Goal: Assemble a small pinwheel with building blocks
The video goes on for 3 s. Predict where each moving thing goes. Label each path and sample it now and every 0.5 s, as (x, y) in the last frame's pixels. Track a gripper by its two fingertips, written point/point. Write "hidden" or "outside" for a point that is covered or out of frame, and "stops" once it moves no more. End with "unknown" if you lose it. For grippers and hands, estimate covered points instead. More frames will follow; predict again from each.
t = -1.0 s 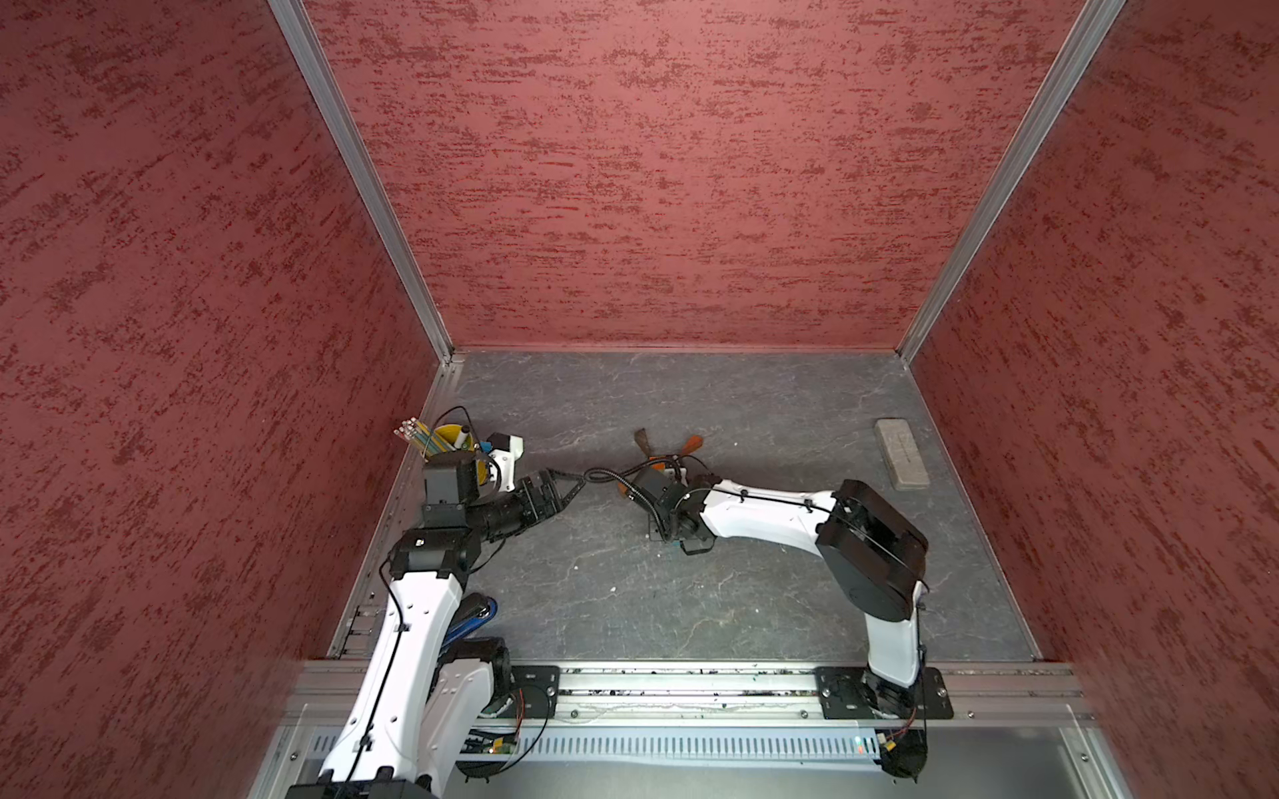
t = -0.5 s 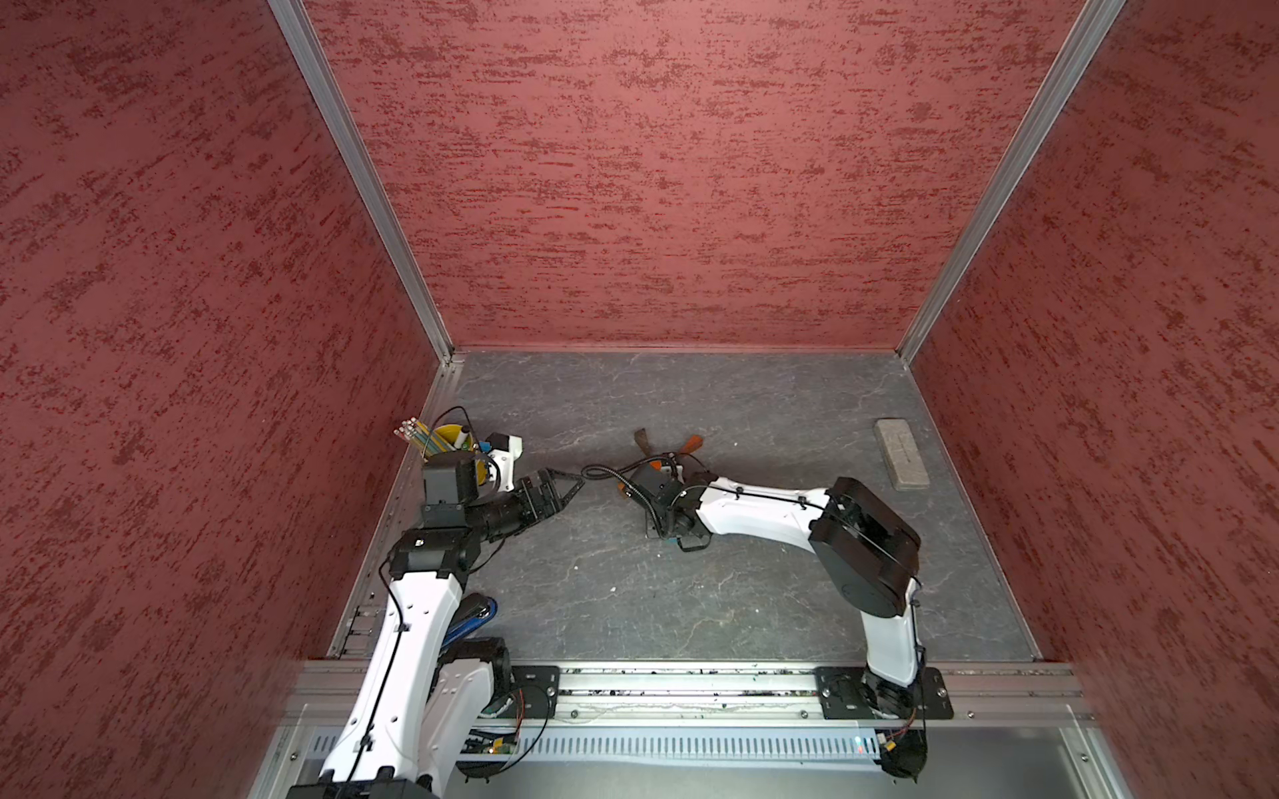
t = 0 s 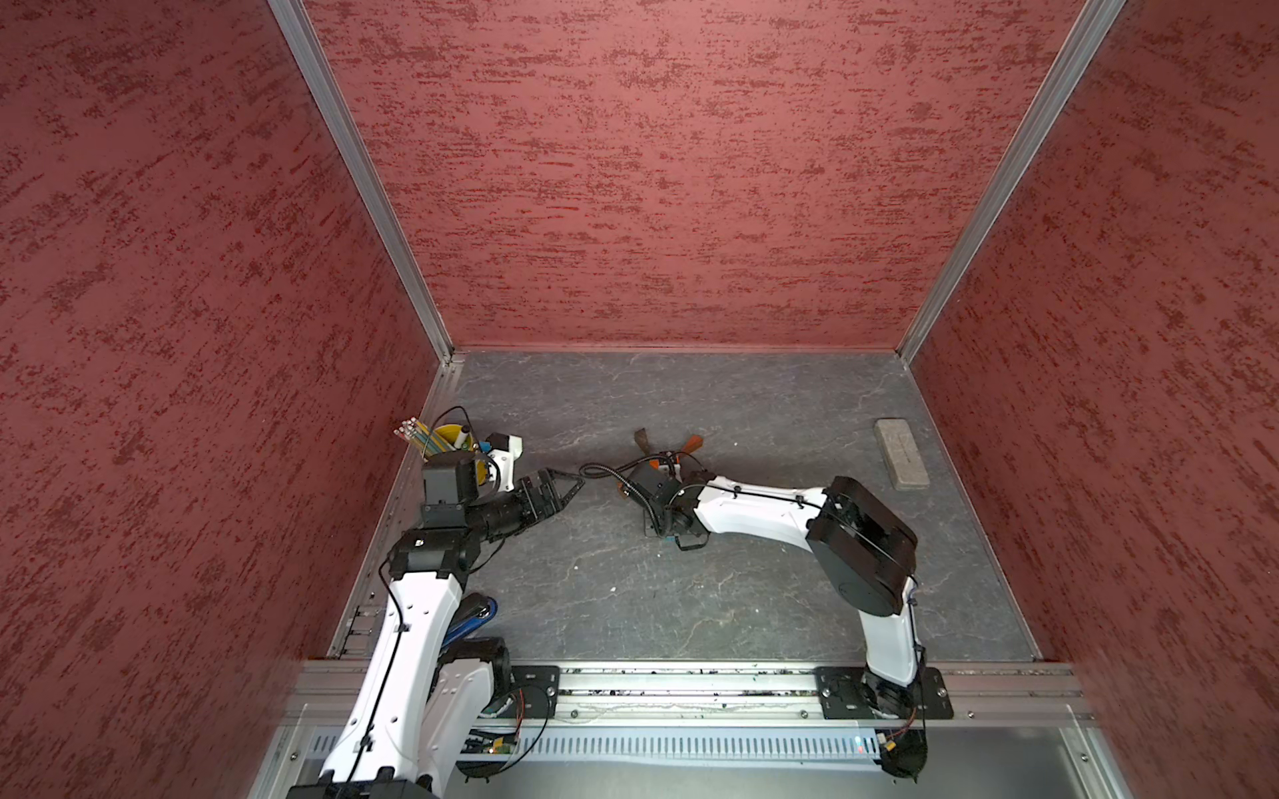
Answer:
robot's left gripper: (551, 499)/(582, 481) (551, 499)/(582, 481) (552, 499)/(583, 481) (553, 499)/(583, 481) (553, 498)/(583, 481) (536, 478)/(574, 466) (509, 461)/(556, 459)
robot's right gripper: (662, 516)/(676, 515) (662, 514)/(676, 513) (660, 512)/(677, 511) (658, 511)/(677, 510) (660, 510)/(693, 507) (724, 440)/(772, 443) (818, 456)/(870, 463)

